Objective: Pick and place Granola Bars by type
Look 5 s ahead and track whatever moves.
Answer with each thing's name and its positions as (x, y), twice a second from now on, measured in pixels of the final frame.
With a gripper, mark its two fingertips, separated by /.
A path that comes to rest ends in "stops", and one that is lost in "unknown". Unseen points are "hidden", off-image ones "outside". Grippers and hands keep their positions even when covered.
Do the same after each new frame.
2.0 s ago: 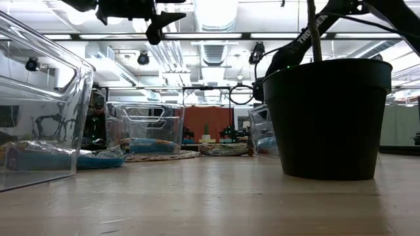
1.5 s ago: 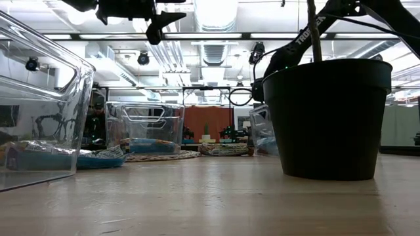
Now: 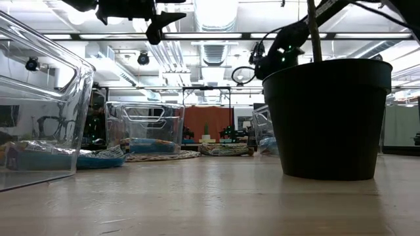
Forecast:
robot's right gripper: (293, 124)/(293, 124) (296, 122)/(296, 122) (296, 122)/(296, 122) (297, 124)/(297, 124) (295, 128)/(294, 126) (300, 142)/(298, 139) (299, 147)/(298, 145) (298, 146)/(298, 146) (299, 146)/(299, 146) (297, 140)/(297, 140) (296, 139)/(296, 138)

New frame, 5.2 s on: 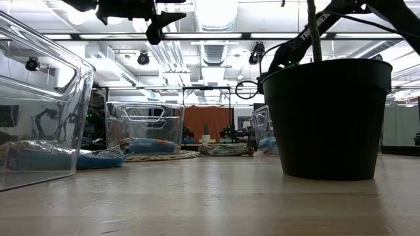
blue-wrapped granola bar: hidden hidden hidden hidden hidden hidden (272, 92) (265, 64) (252, 41) (239, 19) (226, 5)
robot's right gripper: (295, 136)/(295, 136) (299, 138)/(302, 138) (306, 143)/(309, 144) (309, 149)/(311, 149) (309, 144)/(309, 144) (301, 124)/(301, 124) (292, 97)/(292, 97) (282, 73)/(282, 73) (265, 56)/(265, 56) (249, 30)/(249, 30) (229, 6)/(229, 6)

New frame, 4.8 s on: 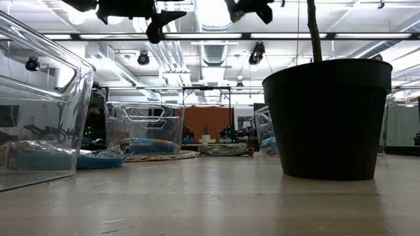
blue-wrapped granola bar: (231, 5) (218, 4) (205, 2) (203, 3) (201, 5) (199, 7) (186, 38) (173, 69) (159, 100) (152, 121) (150, 137)
robot's left gripper: (187, 13)/(186, 1) (186, 13)/outside outside outside outside outside (188, 19)/(188, 19) (173, 66)/(173, 66) (166, 100)/(166, 100) (162, 123)/(162, 123) (157, 138)/(157, 138)
robot's right gripper: (234, 13)/(234, 13) (218, 8)/(218, 8) (204, 7)/(204, 7) (201, 7)/(201, 7) (201, 9)/(201, 9) outside/(213, 7) outside/(236, 13) (248, 1)/(249, 13) outside/(261, 8) outside/(267, 8) outside/(267, 8)

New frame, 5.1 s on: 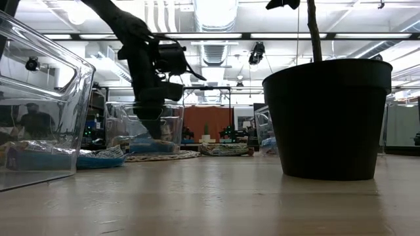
robot's left gripper: (156, 139)/(157, 139) (157, 137)/(159, 136) (168, 110)/(171, 107) (192, 66)/(195, 61) (195, 48)/(199, 41) (195, 49)/(199, 42) (191, 53)/(195, 46) (187, 55)/(191, 49) (187, 56)/(190, 50) (186, 56)/(190, 50) (183, 58)/(186, 53)
robot's right gripper: outside/(266, 8) outside/(266, 8) outside/(268, 2) outside/(282, 11) (332, 10)/(327, 26) outside/(378, 20) outside outside outside outside outside

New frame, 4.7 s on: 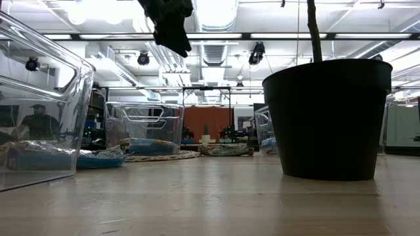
wrapped granola bar: hidden hidden hidden hidden hidden (374, 2) hidden hidden hidden hidden (219, 0)
robot's left gripper: (185, 57)/(189, 51) (181, 59)/(184, 54) (181, 59)/(184, 54) (182, 58)/(185, 52) (182, 57)/(185, 51) (182, 57)/(185, 50) (201, 43)/(203, 33) (211, 28)/(213, 18) (214, 16)/(216, 5) outside outside
robot's right gripper: outside outside outside outside outside outside (343, 1)/(343, 1) outside outside outside outside

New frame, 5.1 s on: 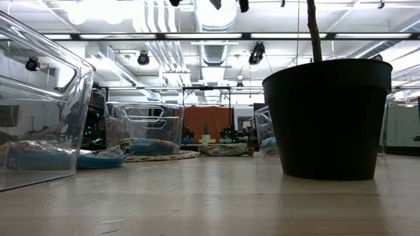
wrapped granola bar: (215, 0) (207, 0) (207, 0) (198, 11) (187, 27) (176, 66) (164, 105) (156, 134) (154, 142) stops
robot's left gripper: outside outside outside outside (188, 21)/(188, 21) (165, 73)/(165, 73) (156, 110)/(156, 110) (151, 135)/(151, 135) (147, 142)/(147, 141) (151, 134)/(152, 133) (164, 114)/(165, 110)

